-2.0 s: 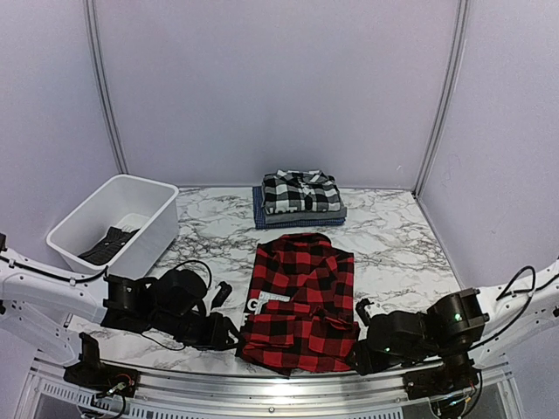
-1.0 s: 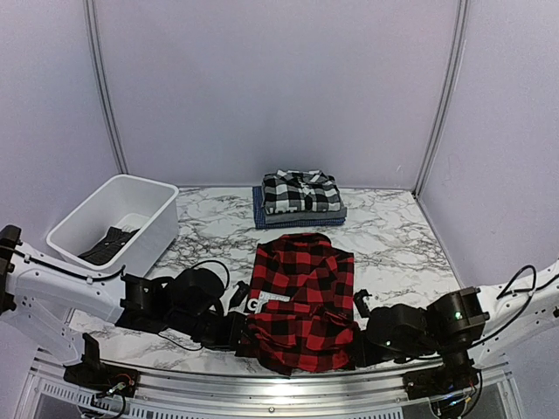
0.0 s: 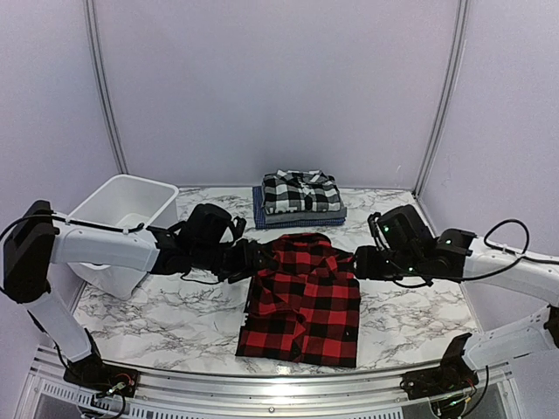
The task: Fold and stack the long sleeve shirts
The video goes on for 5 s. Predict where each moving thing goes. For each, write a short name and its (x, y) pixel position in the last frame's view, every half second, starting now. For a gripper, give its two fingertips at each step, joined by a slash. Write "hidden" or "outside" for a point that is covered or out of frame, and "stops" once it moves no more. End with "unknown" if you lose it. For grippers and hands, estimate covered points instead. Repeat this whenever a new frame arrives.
robot's left gripper: (257, 271)/(273, 263) (236, 280)/(245, 276) (216, 326)/(224, 324) (202, 324)/(209, 320) (218, 332)/(227, 330) (241, 331)/(249, 330) (242, 333)/(250, 333) (245, 334)/(251, 333) stops
robot's right gripper: (349, 265)/(366, 266) (295, 312)/(312, 304) (247, 320)/(268, 306) (251, 322)/(265, 310) (273, 285)/(273, 285) (285, 278)/(306, 268) (321, 301)/(347, 296) (344, 331)/(360, 330) (341, 350)/(355, 350) (344, 352)/(350, 352) (341, 350)/(349, 350)

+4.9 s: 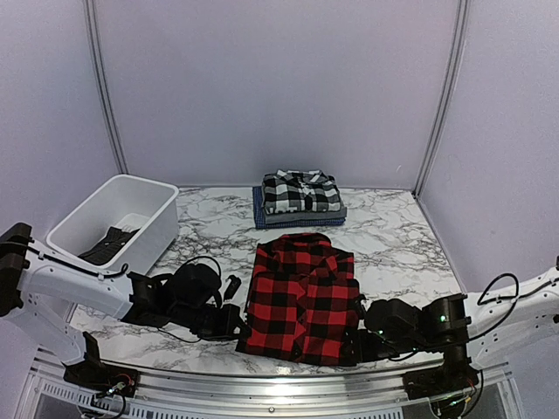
red and black plaid shirt: (302, 303) (302, 303) (302, 303) (302, 304) (300, 307) (297, 311) (295, 318) (294, 319) (294, 317) (294, 316) (296, 307)
robot's left gripper: (250, 334)/(250, 334) (242, 341)/(251, 341) (240, 346)/(247, 345) (244, 347)/(244, 347) (239, 353)/(239, 353) (232, 343)/(232, 343) (222, 355)/(222, 355) (212, 347)/(223, 348) (263, 297)/(270, 298) (262, 296)/(267, 295) (263, 276)/(270, 274)
robot's right gripper: (340, 350)/(349, 349) (341, 351)/(351, 350) (347, 347)/(356, 346) (347, 346)/(347, 346) (343, 361)/(343, 361) (343, 358)/(343, 358) (341, 378)/(341, 378) (342, 350)/(358, 349) (330, 288)/(343, 292) (329, 289)/(340, 292) (322, 263)/(335, 264)

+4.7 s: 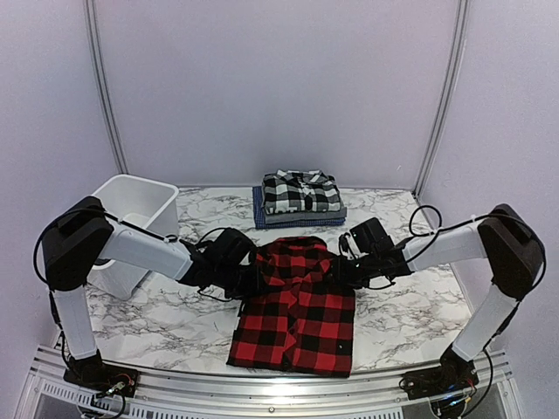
red and black plaid shirt: (295, 310) (296, 305) (296, 300) (297, 295) (297, 295) (297, 295) (297, 295) (297, 293) (295, 283) (293, 273) (294, 272)
robot's left gripper: (262, 291)/(268, 290) (262, 268)/(272, 265) (251, 319)/(259, 318) (236, 340)/(243, 339) (233, 344)/(240, 344) (233, 355)/(241, 355) (236, 354)/(244, 355) (243, 357)/(245, 358) (247, 346)/(247, 346) (249, 241)/(249, 241) (251, 258)/(251, 258)
robot's right gripper: (325, 278)/(336, 280) (327, 255)/(342, 256) (351, 298)/(361, 299) (345, 331)/(354, 333) (349, 348)/(358, 349) (351, 357)/(360, 355) (348, 355)/(353, 353) (350, 356)/(350, 355) (340, 338)/(340, 338) (338, 246)/(338, 246) (333, 260)/(333, 260)

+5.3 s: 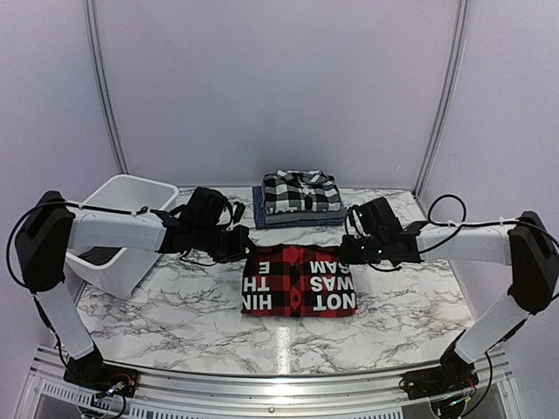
red and black plaid shirt: (299, 281) (306, 272) (310, 265) (314, 263) (318, 265) (320, 265) (320, 265) (318, 266) (314, 271) stops
robot's left gripper: (257, 252)/(257, 252) (274, 225)/(274, 225) (287, 218)/(287, 218) (291, 220)/(291, 220) (303, 226)/(303, 226) (280, 217)/(294, 215) (275, 237)/(280, 236) (283, 270)/(287, 270) (277, 290)/(281, 290) (282, 255)/(288, 253) (265, 259)/(271, 258)
robot's right gripper: (342, 252)/(342, 252) (357, 248)/(357, 248) (360, 250)/(360, 250) (369, 248)/(369, 248) (376, 268)/(376, 268) (365, 244)/(381, 246) (340, 241)/(348, 242) (343, 250)/(355, 251) (343, 238)/(353, 239) (339, 282)/(349, 281) (341, 287)/(353, 286)

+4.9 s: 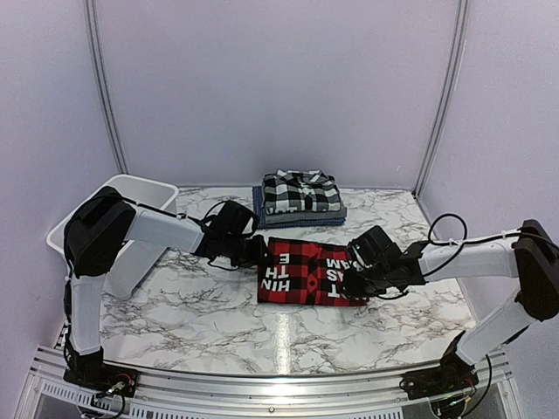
robot's left gripper: (266, 259)/(272, 258) (248, 268)/(256, 266) (245, 277)/(254, 275) (252, 274)/(259, 272) (242, 272)/(249, 270) (248, 270)/(254, 268) (257, 267)/(259, 267) (263, 265)/(263, 265) (246, 259)/(252, 256) (250, 237)/(254, 236) (276, 248)/(278, 247)
robot's right gripper: (341, 288)/(353, 288) (318, 246)/(331, 246) (305, 250)/(318, 248) (278, 230)/(294, 226) (266, 244)/(282, 238) (271, 245)/(276, 243) (272, 240)/(272, 240) (266, 232)/(266, 232) (260, 234)/(272, 230) (306, 234)/(317, 233) (326, 244)/(334, 244)

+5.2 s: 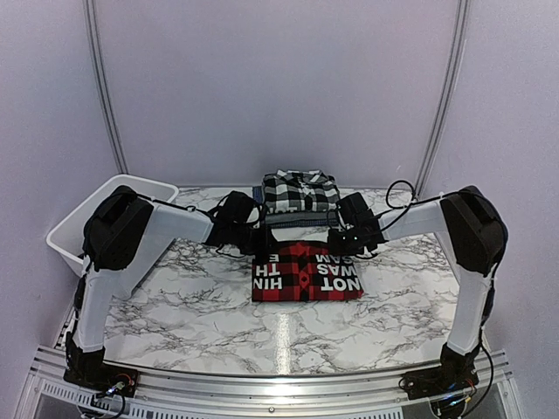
red and black plaid shirt: (306, 271) (306, 271) (306, 271) (306, 271) (307, 269) (313, 264) (327, 252) (341, 239) (298, 255) stops
robot's left gripper: (275, 247)/(277, 246) (268, 245)/(274, 243) (266, 238)/(273, 236) (260, 269)/(267, 268) (259, 271)/(266, 270) (261, 269)/(267, 268) (263, 266)/(268, 266) (261, 260)/(266, 259) (214, 254)/(223, 250) (239, 264)/(250, 261) (248, 276)/(261, 272)
robot's right gripper: (330, 247)/(338, 247) (340, 241)/(358, 244) (340, 274)/(359, 277) (341, 271)/(356, 275) (339, 272)/(343, 273) (347, 251)/(347, 251) (373, 219)/(373, 219) (351, 197)/(351, 197) (250, 249)/(268, 238) (334, 238)/(353, 236) (342, 266)/(359, 267)

